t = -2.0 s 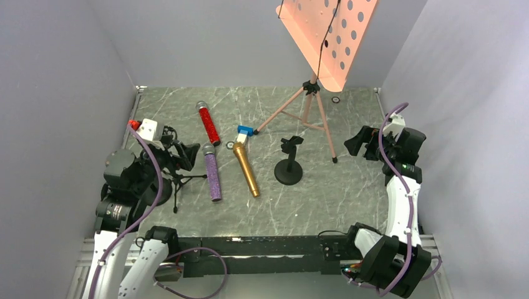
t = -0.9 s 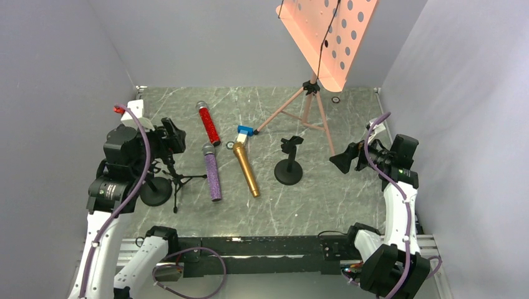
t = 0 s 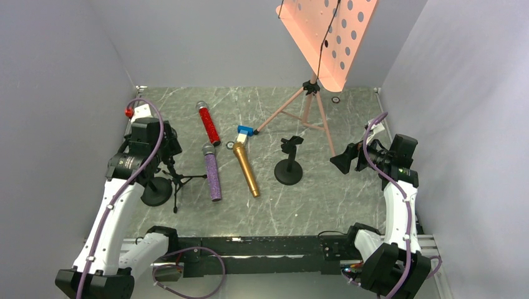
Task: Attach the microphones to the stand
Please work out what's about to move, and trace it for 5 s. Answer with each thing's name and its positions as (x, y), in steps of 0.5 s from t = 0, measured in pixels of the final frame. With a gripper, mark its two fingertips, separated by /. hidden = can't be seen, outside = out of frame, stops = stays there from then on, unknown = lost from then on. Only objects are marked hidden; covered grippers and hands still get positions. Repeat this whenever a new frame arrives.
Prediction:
black tripod stand with shock mount: (175, 168) (175, 168) (175, 168) (175, 146) (211, 146) (256, 174) (266, 181) (269, 184) stops
robot's left gripper: (152, 153)/(174, 145) (154, 156)/(175, 149) (162, 155)/(172, 151) (157, 138)/(168, 136) (196, 137)/(205, 141) (247, 163)/(251, 173) (264, 169)/(267, 178) (263, 160)/(273, 180) (220, 139)/(240, 159) (202, 157)/(225, 157) (202, 173)/(222, 171)

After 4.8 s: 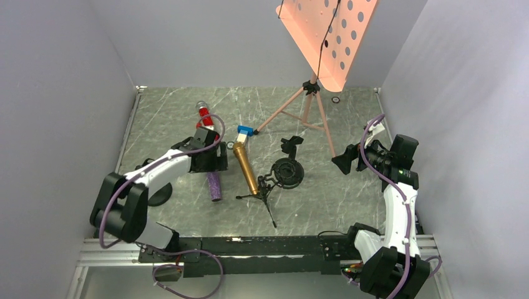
purple microphone: (212, 172) (213, 171) (212, 171) (209, 172) (211, 153) (224, 137) (253, 129) (275, 131) (285, 140) stops
red microphone: (208, 123) (212, 121) (216, 120) stops
robot's left gripper: (203, 170)/(224, 168) (209, 161)/(217, 159) (206, 162)/(217, 161) (204, 164)/(213, 163) (203, 138)/(213, 138) (230, 123)/(236, 132) (258, 112)/(262, 124) (283, 118)/(286, 131) (291, 129)/(294, 141) stops

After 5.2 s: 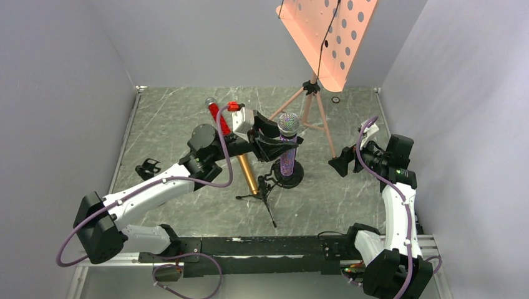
purple microphone: (288, 143) (288, 149) (285, 156) (282, 164) stops
robot's left gripper: (295, 131)/(298, 143) (295, 134)/(298, 146) (292, 149)/(294, 160) (289, 157)/(291, 168) (287, 160)/(289, 170) (284, 157)/(288, 170) (278, 144)/(285, 171) (245, 149)/(258, 176) (243, 171)/(253, 195) (257, 176)/(263, 194) (261, 182)/(264, 191)

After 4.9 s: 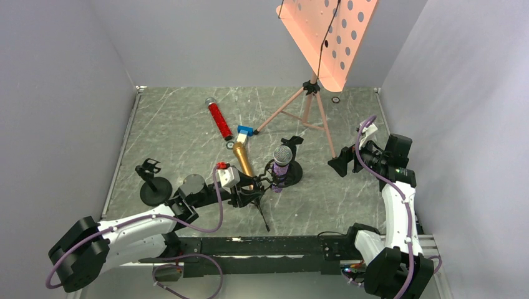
purple microphone: (280, 168) (282, 164) (262, 138) (221, 89) (183, 72) (166, 71) (166, 75) (190, 76) (218, 89) stops
black tripod stand with shock mount: (264, 190) (262, 187) (244, 162) (210, 121) (181, 107) (168, 107) (167, 110) (178, 108) (198, 109) stops
robot's left gripper: (261, 181)/(264, 192) (262, 185)/(262, 186) (242, 156)/(242, 156) (210, 112)/(210, 112) (181, 94)/(181, 94) (166, 93)/(167, 93) (165, 99)/(166, 99) (159, 95)/(168, 97) (161, 97)/(168, 99) (155, 83)/(168, 85) (184, 67)/(202, 73)

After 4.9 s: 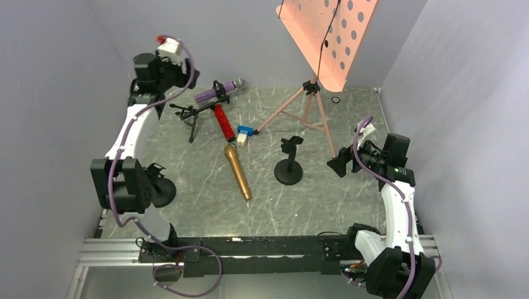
purple microphone: (220, 90) hidden hidden hidden hidden (215, 99) (215, 99) (215, 99) hidden (217, 90) (197, 79)
black tripod stand with shock mount: (199, 109) (199, 109) (199, 109) (200, 109) (202, 116) (199, 120) (199, 121) (200, 121) (200, 117) (199, 114) (185, 112)
red microphone: (222, 120) (222, 120) (222, 120) (223, 120) (228, 130) stops
robot's left gripper: (182, 67)/(199, 73) (209, 91)/(220, 97) (218, 98)/(224, 104) (218, 101)/(221, 104) (215, 102)/(218, 105) (194, 79)/(194, 79) (210, 87)/(220, 94) (213, 101)/(220, 106) (215, 103)/(216, 104) (212, 99)/(215, 101) (189, 88)/(192, 89)

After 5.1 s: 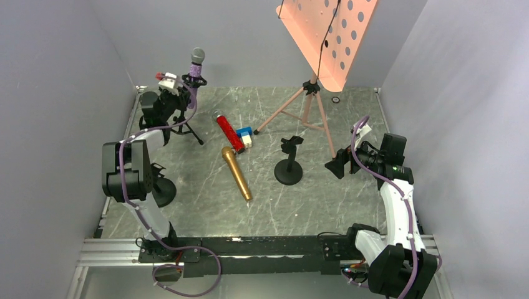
purple microphone: (195, 78) (191, 72) (187, 79) (185, 81) (179, 82) (174, 84) stops
black round-base microphone stand: (158, 186) (158, 186) (158, 186) (158, 186) (158, 186) (158, 186) (158, 186) (162, 187) (169, 187) stops
robot's left gripper: (188, 89)/(191, 90) (183, 85)/(186, 87) (179, 95)/(182, 97) (178, 98)/(181, 99) (173, 101)/(176, 102) (170, 103)/(176, 105) (165, 106)/(180, 112) (156, 103)/(177, 109) (146, 91)/(169, 97) (151, 88)/(175, 90) (174, 124)/(195, 125)
robot's right gripper: (325, 164)/(342, 152) (325, 164)/(342, 153) (326, 164)/(342, 153) (326, 164)/(342, 153) (326, 164)/(342, 153) (326, 164)/(342, 152) (326, 164)/(342, 152) (326, 164)/(342, 151) (326, 164)/(342, 151) (325, 164)/(341, 150) (320, 173)/(333, 155)

